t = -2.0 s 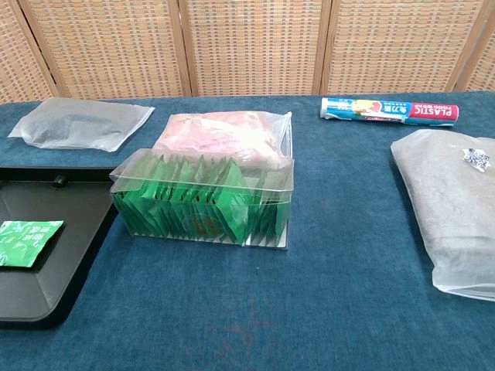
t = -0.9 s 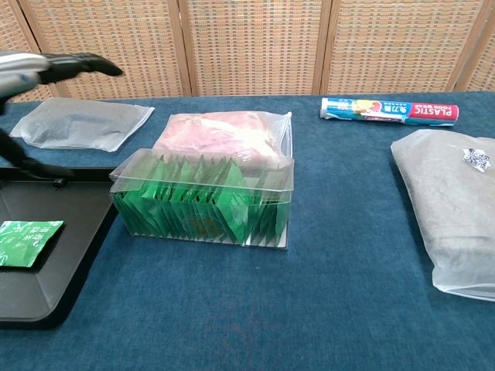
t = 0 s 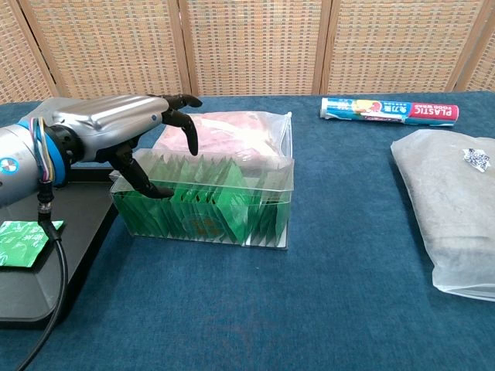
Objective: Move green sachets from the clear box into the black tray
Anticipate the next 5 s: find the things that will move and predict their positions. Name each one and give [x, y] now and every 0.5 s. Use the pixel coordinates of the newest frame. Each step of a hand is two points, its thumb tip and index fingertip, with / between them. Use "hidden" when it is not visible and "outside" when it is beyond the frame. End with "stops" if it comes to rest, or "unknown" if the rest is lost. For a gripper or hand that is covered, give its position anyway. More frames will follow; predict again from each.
clear plastic box lid: [206, 171] [206, 171] [207, 168] [208, 159] [211, 145] [216, 131] [219, 121] [220, 135] stops
five-fingered robot hand: [173, 192]/[195, 155] [184, 192]/[203, 158] [192, 182]/[207, 165] [195, 164]/[207, 159] [192, 142]/[202, 140] [192, 119]/[201, 119] [196, 87]/[209, 43] [200, 99]/[216, 56] [187, 92]/[212, 75] [204, 134]/[222, 129] [245, 165]/[261, 159]

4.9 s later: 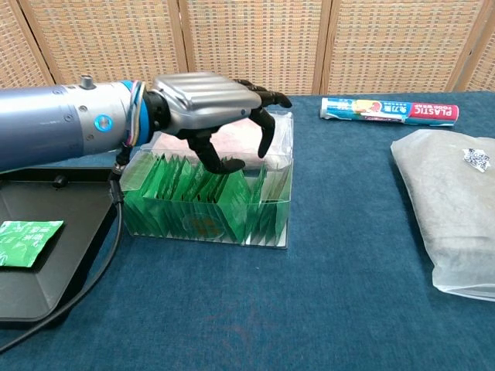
green sachet: [255, 202] [255, 202] [255, 202] [255, 202] [255, 202] [251, 203] [252, 204] [255, 192] [252, 150] [199, 83] [65, 116]
five-fingered robot hand: [244, 164]/[261, 158] [246, 171]/[260, 165] [252, 174]/[265, 168] [256, 177]/[270, 170] [256, 178]/[268, 172] [254, 182]/[259, 179] [256, 186]/[259, 183] [258, 172]/[262, 168] [250, 131]/[254, 125] [190, 63]/[193, 56] [46, 93]/[49, 88]

